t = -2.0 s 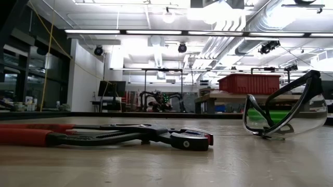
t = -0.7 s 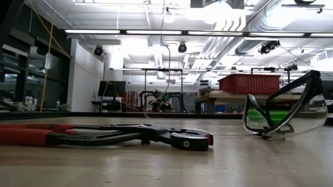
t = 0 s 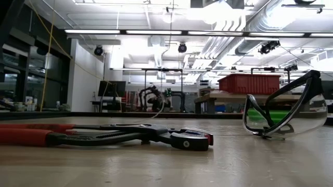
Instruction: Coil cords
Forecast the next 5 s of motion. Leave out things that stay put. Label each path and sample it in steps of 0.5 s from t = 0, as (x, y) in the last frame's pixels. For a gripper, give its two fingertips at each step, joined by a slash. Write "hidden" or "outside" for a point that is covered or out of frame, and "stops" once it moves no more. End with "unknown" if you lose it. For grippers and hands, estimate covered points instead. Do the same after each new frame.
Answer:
thin white cord: (162, 65) (163, 58) (195, 66) (182, 57) (181, 47) (179, 41) (174, 35) (170, 29) (185, 29) (197, 30) (193, 30)

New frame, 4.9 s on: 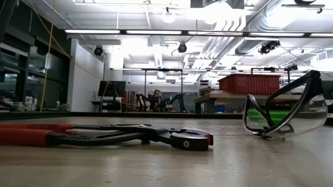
thin white cord: (195, 31) (186, 25) (191, 18) (191, 17) (186, 19) (181, 18) (177, 16) (173, 13) hidden hidden hidden

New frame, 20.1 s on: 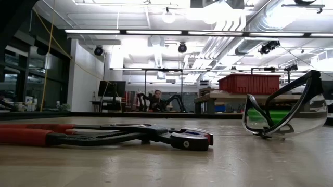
thin white cord: hidden hidden hidden hidden hidden hidden hidden hidden hidden (125, 36) (112, 86)
black spool: hidden hidden hidden hidden hidden hidden hidden hidden hidden (128, 34) (114, 83)
right gripper: outside outside outside outside outside outside outside outside outside (219, 22)/(221, 25) (219, 43)/(222, 46)

